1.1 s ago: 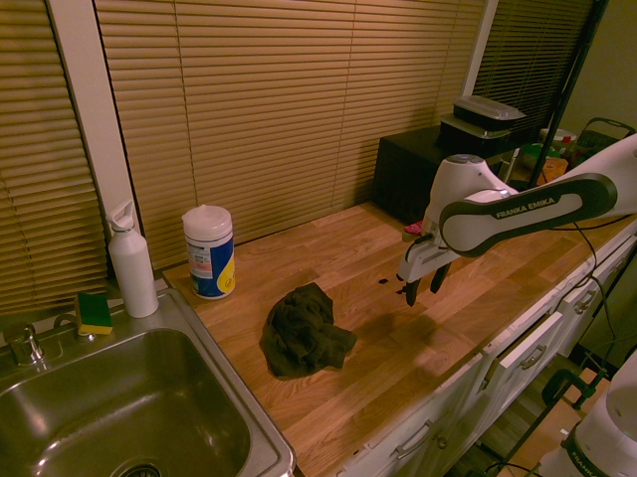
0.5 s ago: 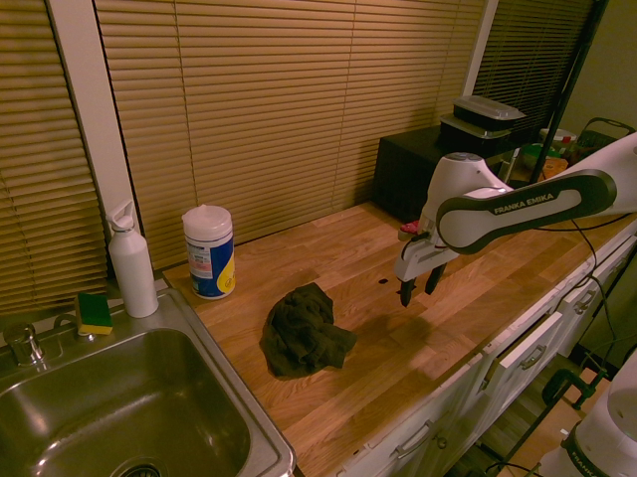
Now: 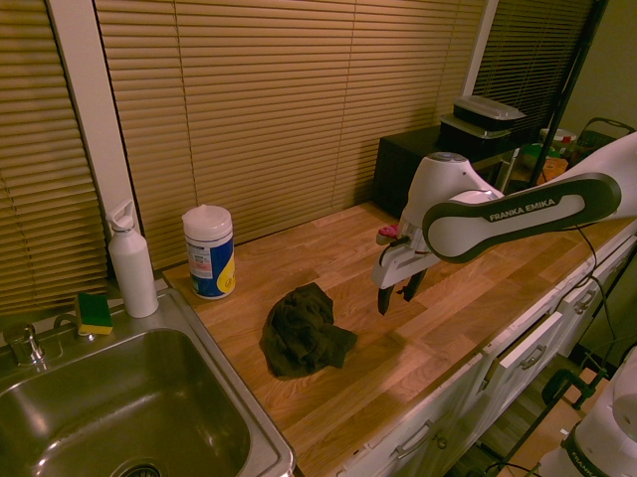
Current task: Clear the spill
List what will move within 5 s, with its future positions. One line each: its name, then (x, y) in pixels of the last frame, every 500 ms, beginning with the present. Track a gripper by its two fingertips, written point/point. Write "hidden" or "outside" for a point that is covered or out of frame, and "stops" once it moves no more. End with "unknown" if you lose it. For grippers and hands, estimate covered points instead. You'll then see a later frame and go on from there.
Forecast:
dark green cloth: (305, 334) (305, 334) (305, 334) (305, 334) (306, 334) (309, 331) (318, 319) (337, 303) (362, 289) (387, 279) (413, 270)
gripper: (407, 297)/(383, 309) (371, 313)/(346, 326) (343, 313)/(315, 324) (326, 320)/(297, 332) (326, 323)/(298, 335) (321, 325)/(305, 332) (331, 310)/(320, 314) (350, 294)/(339, 298) (376, 282)/(366, 285) (401, 273)/(391, 275) (426, 267)/(416, 268)

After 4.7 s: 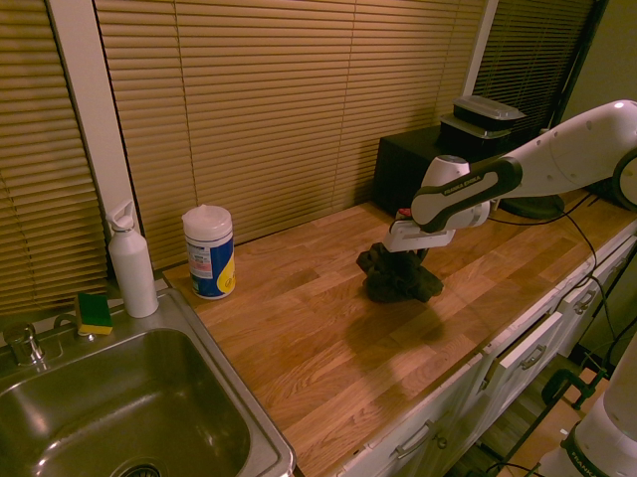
dark green cloth: (399, 274) (425, 267) (433, 266) (421, 291) (399, 311) (368, 323) (342, 332) (324, 339) (314, 344) stops
gripper: (414, 270)/(404, 271) (439, 265)/(429, 266) (449, 265)/(439, 266) (441, 289)/(431, 292) (409, 308)/(399, 312) (374, 318)/(364, 323) (342, 326)/(331, 331) (321, 334)/(309, 340) (318, 337)/(306, 343) (322, 336)/(300, 348) (326, 315)/(296, 332)

